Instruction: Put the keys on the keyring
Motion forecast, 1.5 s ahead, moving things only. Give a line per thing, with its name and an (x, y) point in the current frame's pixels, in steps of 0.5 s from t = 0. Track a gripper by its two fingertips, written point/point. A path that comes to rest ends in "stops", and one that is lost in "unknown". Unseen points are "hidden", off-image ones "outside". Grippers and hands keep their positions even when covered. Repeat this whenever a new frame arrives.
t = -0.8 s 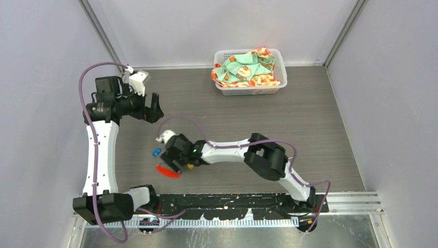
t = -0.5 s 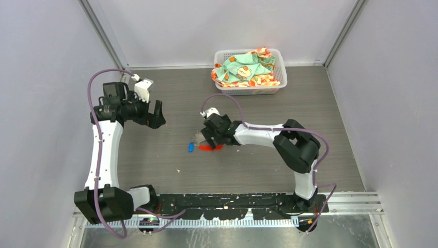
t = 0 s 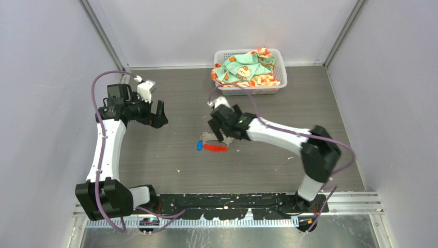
robot's left gripper: (151, 114)/(167, 121) (162, 129)/(177, 132) (160, 123)/(176, 127) (158, 120)/(175, 123)
robot's right gripper: (223, 133)/(240, 123) (287, 113)/(307, 120) (296, 121)/(314, 129) (297, 116)/(315, 124)

